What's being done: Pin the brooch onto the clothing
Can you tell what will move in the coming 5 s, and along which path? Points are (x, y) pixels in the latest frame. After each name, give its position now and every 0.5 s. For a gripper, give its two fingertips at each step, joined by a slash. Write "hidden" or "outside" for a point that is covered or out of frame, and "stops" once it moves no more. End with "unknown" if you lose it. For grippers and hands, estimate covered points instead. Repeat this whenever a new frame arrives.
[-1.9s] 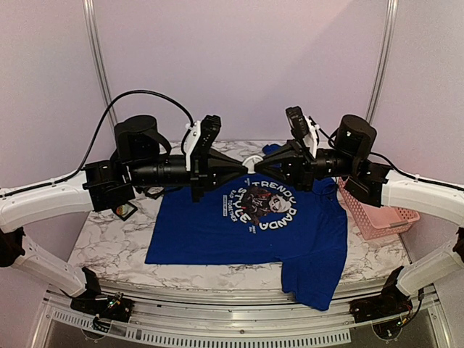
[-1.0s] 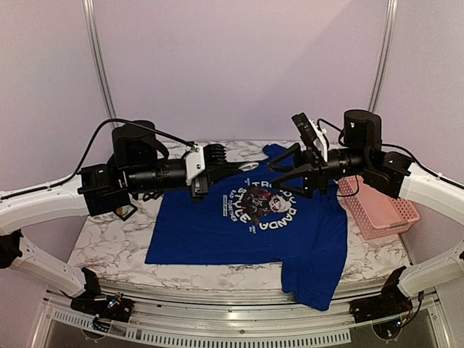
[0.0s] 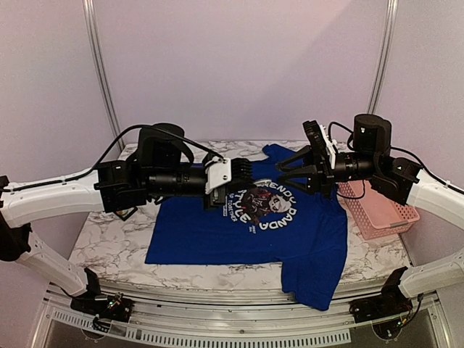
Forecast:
blue panda T-shirt: (257, 220) (257, 220) (257, 220) (257, 220) (257, 220) (257, 220) (254, 221) (245, 224) (242, 225) stops
dark patterned round brooch: (262, 182) (265, 180) (266, 181) (267, 181) (271, 182) (292, 179) (300, 178) (299, 181) (298, 195) (299, 199) (296, 198)
robot's left gripper: (255, 184)/(256, 185) (258, 182)/(258, 184) (259, 183)/(260, 185) (261, 185)/(261, 186) (262, 182)/(263, 190) (258, 179)/(263, 197) (218, 215)/(217, 232) (201, 218)/(197, 236) (258, 208)/(255, 226) (267, 217)/(264, 228) (262, 222)/(262, 223)
robot's right gripper: (277, 179)/(276, 168) (276, 183)/(274, 174) (273, 182)/(273, 178) (274, 183)/(273, 178) (273, 182)/(273, 181) (296, 180)/(296, 179) (303, 178)/(303, 178) (300, 181)/(301, 180) (297, 195)/(298, 195) (300, 200)/(301, 199) (298, 199)/(299, 199)

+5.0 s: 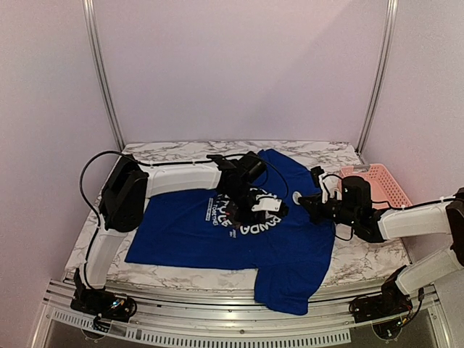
blue panda T-shirt: (241, 224) (233, 228) stops
dark patterned round brooch: (297, 198) (282, 204) (280, 209) stops
robot's left gripper: (262, 222)/(262, 223) (246, 223)/(246, 223) (261, 216)/(256, 228) (260, 227)/(258, 231) (261, 227)/(260, 227) (272, 212)/(272, 212) (272, 210)/(272, 211) (271, 212)/(271, 212) (273, 208)/(273, 209) (272, 207)/(272, 207) (270, 210)/(270, 211)
robot's right gripper: (299, 199)/(300, 199) (285, 205)/(285, 205) (282, 211)/(282, 211) (282, 211)/(282, 211) (282, 211)/(282, 210) (282, 209)/(282, 209) (281, 213)/(282, 212) (283, 210)/(284, 210) (282, 213)/(282, 213) (283, 213)/(284, 212) (281, 217)/(281, 216)

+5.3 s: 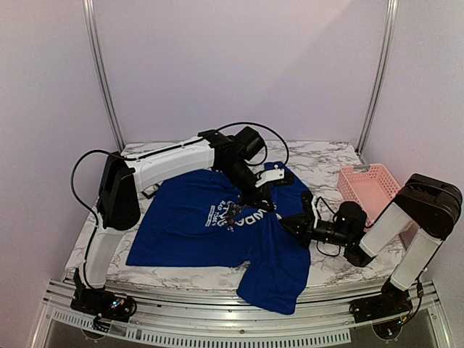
blue panda T-shirt: (232, 228) (231, 228) (229, 229) (227, 231) stops
dark patterned round brooch: (278, 217) (278, 210) (278, 204) (278, 199) (278, 193) (277, 193) (275, 200) (275, 199) (275, 196) (277, 193) (277, 190)
robot's left gripper: (272, 210)/(272, 210) (271, 213)/(271, 213) (271, 210)/(271, 210) (275, 209)/(274, 210) (262, 203)/(260, 215) (260, 189)/(258, 210) (268, 183)/(268, 197) (266, 198)/(262, 215) (271, 194)/(270, 200) (272, 192)/(272, 194) (273, 191)/(273, 192)
robot's right gripper: (278, 222)/(279, 221) (279, 219)/(279, 219) (281, 209)/(281, 209) (279, 206)/(279, 205) (281, 199)/(281, 198) (283, 196)/(283, 196) (282, 200)/(282, 199) (281, 200)/(281, 199) (280, 199)/(280, 198) (279, 202)/(281, 189) (275, 196)/(277, 189)

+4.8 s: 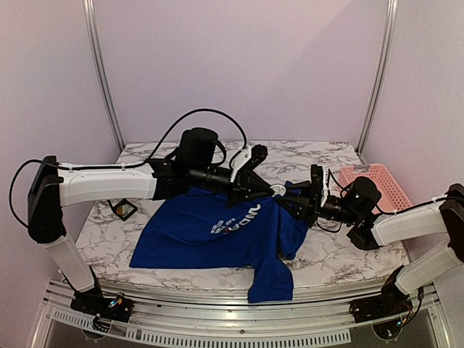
dark patterned round brooch: (278, 190) (277, 190) (276, 191) (275, 191) (276, 194) (276, 196) (274, 202) (268, 221) (279, 232) (289, 243) (291, 244)
robot's left gripper: (273, 191)/(273, 192) (273, 190)/(273, 192) (272, 193)/(272, 194) (270, 193)/(270, 195) (272, 196)/(272, 198) (272, 198)/(272, 199) (269, 203)/(269, 204) (263, 221)/(261, 230) (245, 200)/(237, 239) (169, 207)/(170, 230) (135, 189)/(144, 206)
robot's right gripper: (276, 198)/(278, 189) (275, 194)/(276, 189) (275, 194)/(276, 192) (273, 194)/(274, 192) (276, 197)/(276, 195) (281, 199)/(282, 192) (283, 204)/(284, 192) (278, 192)/(285, 183) (277, 194)/(288, 191) (286, 206)/(298, 205) (288, 198)/(301, 198)

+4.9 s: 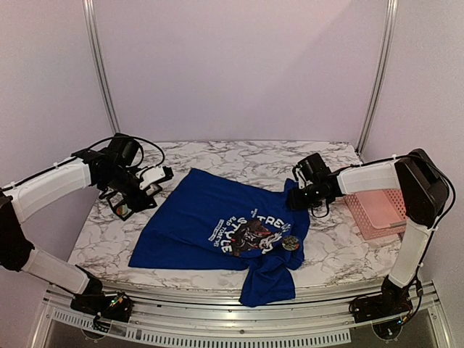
colourful round brooch with white back: (123, 210) (123, 210) (123, 209) (122, 209) (123, 210) (127, 204) (167, 165) (210, 140) (229, 142) (230, 144) (230, 150)
robot's left gripper: (148, 190)/(155, 207) (118, 202)/(125, 209) (118, 201)/(128, 207) (121, 207)/(133, 212) (128, 211)/(132, 213) (131, 207)/(132, 207) (170, 171)/(171, 172) (218, 135)/(219, 136) (236, 145)/(236, 146) (236, 147)/(236, 149) (233, 145)/(230, 170)
robot's right gripper: (288, 202)/(301, 202) (286, 190)/(299, 190) (279, 190)/(293, 189) (276, 191)/(289, 188) (275, 188)/(288, 185) (273, 188)/(286, 185) (254, 172)/(265, 165) (242, 161)/(243, 147) (234, 155)/(233, 150) (232, 155)/(232, 155) (232, 158)/(232, 158)

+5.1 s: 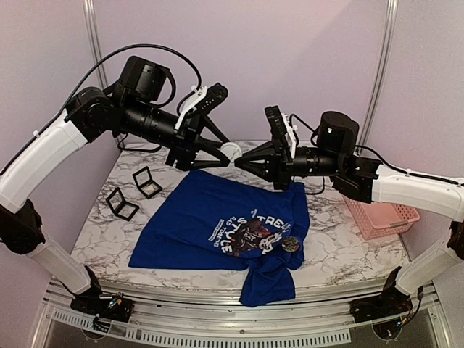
colourful round brooch with white back: (231, 152) (233, 159) (237, 152) (239, 152) (239, 153) (242, 155) (242, 151) (243, 151) (244, 152) (245, 151) (247, 145)
robot's left gripper: (229, 146)/(228, 163) (227, 156)/(228, 157) (231, 151)/(231, 152) (233, 150)/(234, 152) (233, 152)/(233, 153) (236, 153)/(236, 154) (236, 149)/(236, 150) (237, 150)/(238, 151) (238, 151)/(239, 152) (240, 152)/(240, 153) (242, 147)/(247, 171)
robot's right gripper: (235, 162)/(235, 161) (238, 167)/(238, 167) (238, 161)/(238, 155) (238, 157)/(238, 155) (236, 157)/(237, 154) (241, 177)/(241, 157) (260, 156)/(260, 149) (252, 158)/(251, 153) (248, 159)/(248, 158) (250, 159)/(250, 158) (258, 153)/(258, 153)

